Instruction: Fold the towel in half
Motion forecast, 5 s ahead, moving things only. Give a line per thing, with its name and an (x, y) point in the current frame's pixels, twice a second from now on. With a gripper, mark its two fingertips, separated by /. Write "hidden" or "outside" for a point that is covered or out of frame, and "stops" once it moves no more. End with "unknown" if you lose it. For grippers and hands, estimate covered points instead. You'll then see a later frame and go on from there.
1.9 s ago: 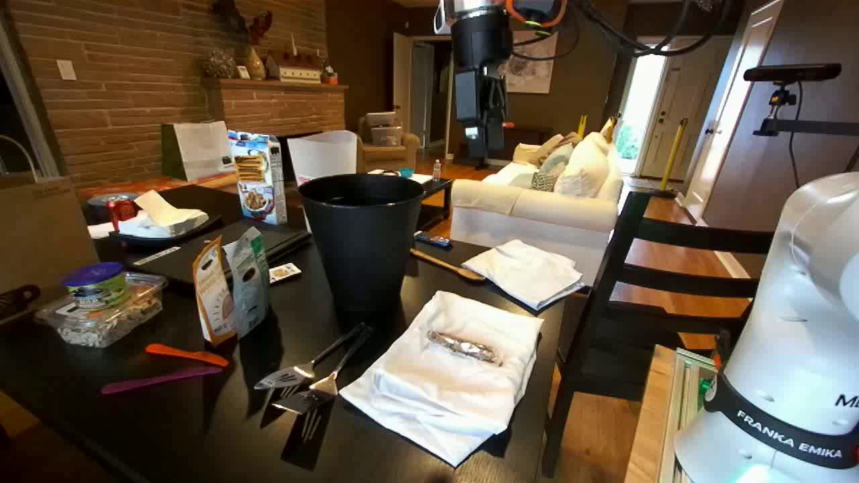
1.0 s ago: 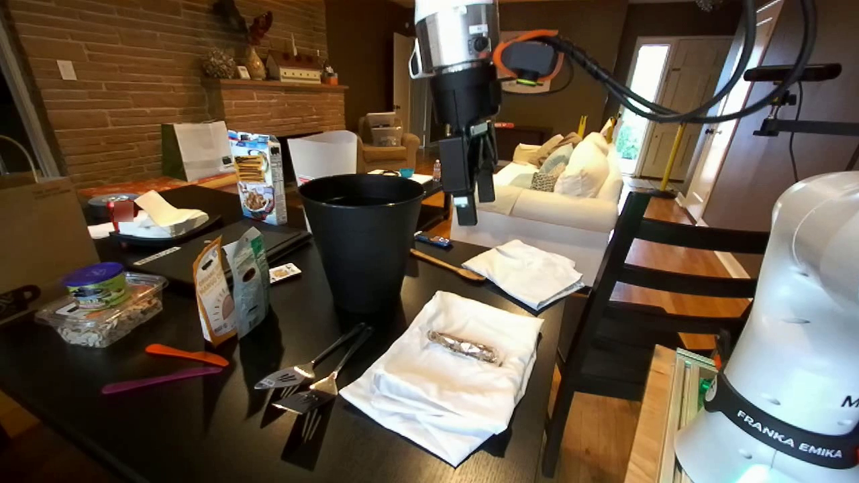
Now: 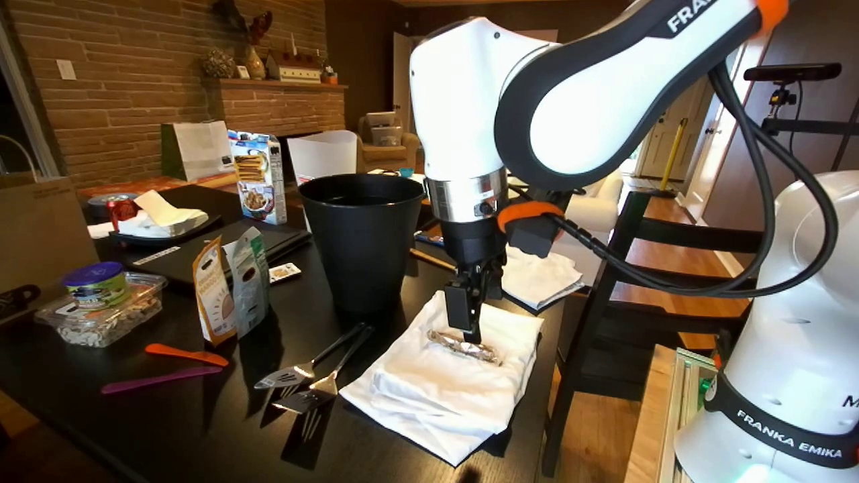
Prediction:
white towel: (447, 374) (447, 374) (447, 374) (447, 374) (447, 374) (447, 374) (447, 374) (448, 371) (451, 366) (453, 361) (461, 347)
gripper: (494, 298)/(473, 338) (492, 299)/(472, 340) (466, 326)/(448, 372) (455, 349)/(435, 398) (449, 373)/(425, 421) (434, 387)/(407, 434) (426, 398)/(400, 444) (418, 412)/(406, 433) (417, 410)/(416, 412) (423, 378)/(422, 380) (434, 337)/(433, 339)

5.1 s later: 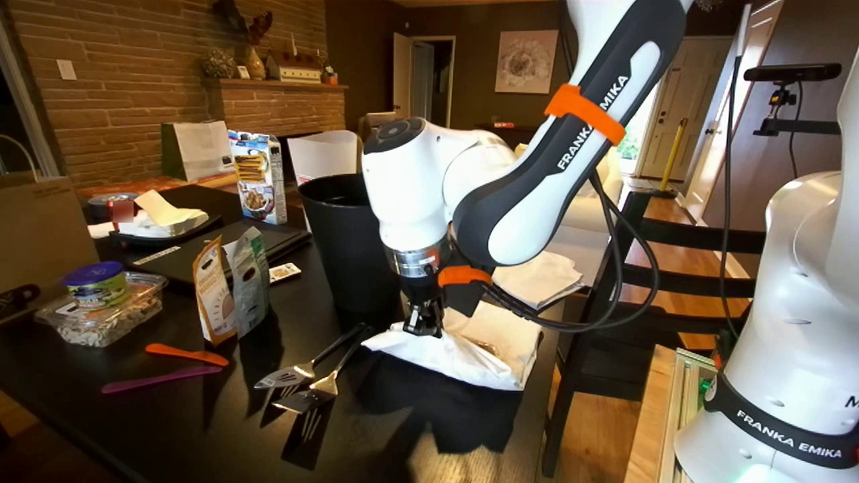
gripper: (436, 332)/(435, 334) (441, 324)/(440, 325) (445, 322)/(444, 324) (459, 315)/(458, 317) (469, 313)/(468, 314) (474, 310)/(468, 323) (476, 292)/(463, 321) (475, 306)/(469, 319) (476, 314)/(476, 315) (477, 309)/(476, 310) (482, 303)/(475, 321)

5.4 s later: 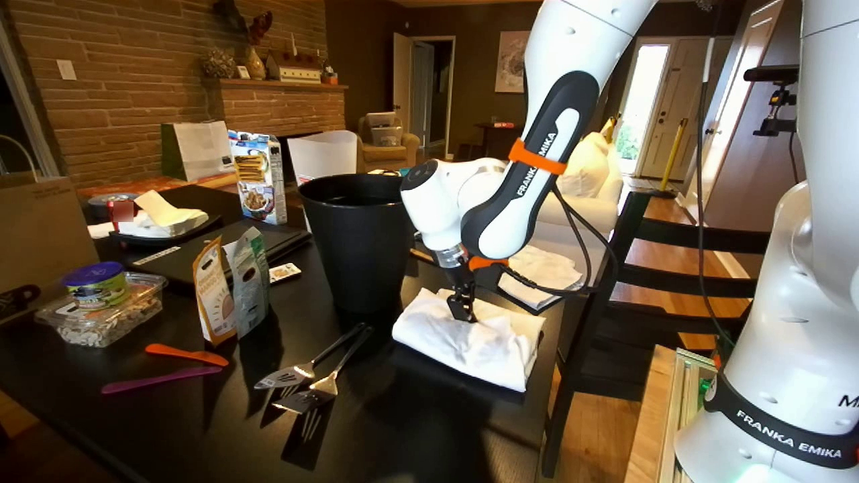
gripper: (486, 288)/(473, 319) (488, 267)/(473, 296) (488, 259)/(470, 287) (487, 261)/(469, 288) (489, 268)/(466, 290) (492, 278)/(471, 296) (492, 287)/(473, 302) (495, 292)/(478, 306) (495, 298)/(479, 313) (490, 305)/(481, 314) (485, 307)/(485, 308)

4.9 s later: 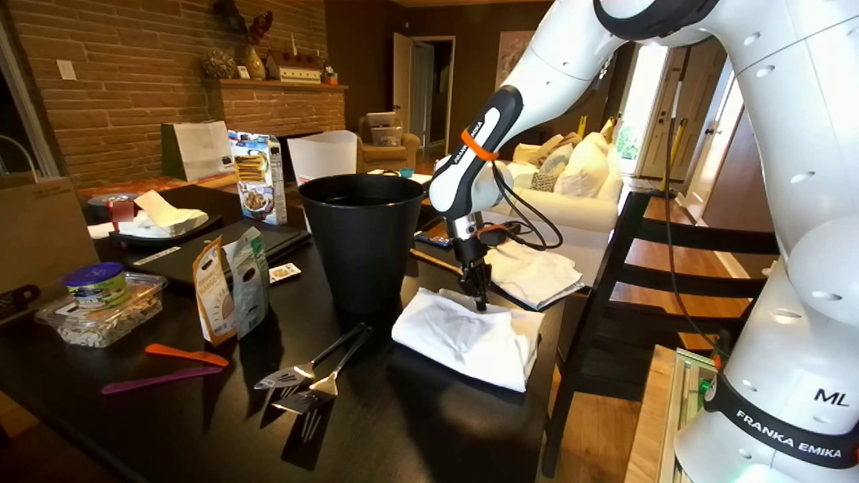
gripper: (486, 307)/(484, 309) (482, 299)/(481, 299) (476, 285)/(475, 286) (484, 280)/(484, 281) (494, 294)/(493, 295) (491, 326)/(491, 327) (485, 345)/(484, 347) (478, 347)/(477, 349) (469, 350)/(468, 351) (453, 348)/(452, 349) (451, 340)/(436, 350)

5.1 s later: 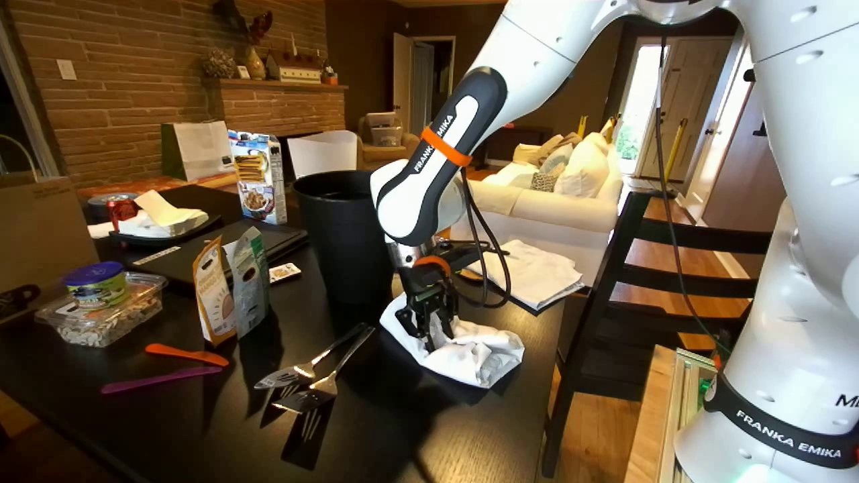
white towel: (452, 343) (454, 341) (452, 338) (450, 339) (449, 340) (447, 340) (440, 341) stops
gripper: (450, 338)/(433, 349) (449, 320)/(415, 338) (449, 312)/(416, 328) (444, 318)/(423, 329) (437, 324)/(434, 325) (436, 323)/(435, 324) (427, 320)/(426, 321) (423, 333)/(422, 333) (427, 347)/(425, 347) (432, 343)/(419, 350) (437, 321)/(407, 336)

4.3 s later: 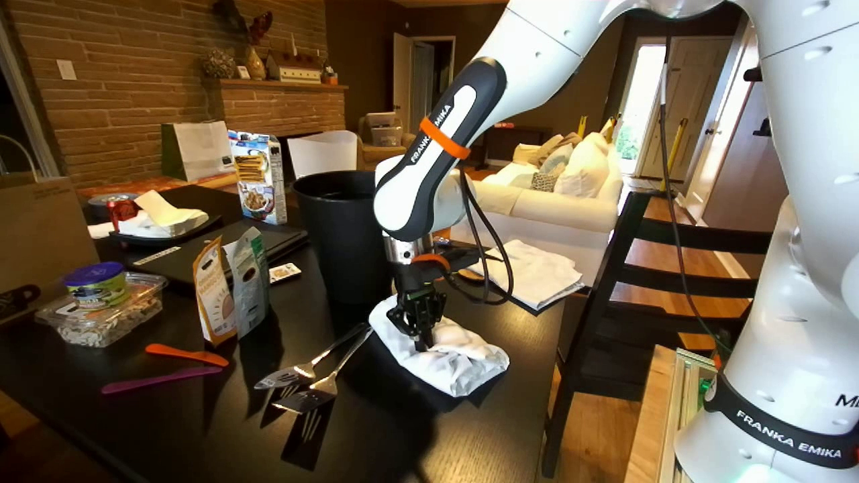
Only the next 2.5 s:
gripper: (430, 345)/(423, 349) (435, 330)/(411, 343) (438, 309)/(406, 323) (446, 287)/(414, 301) (449, 244)/(417, 253) (456, 226)/(424, 234)

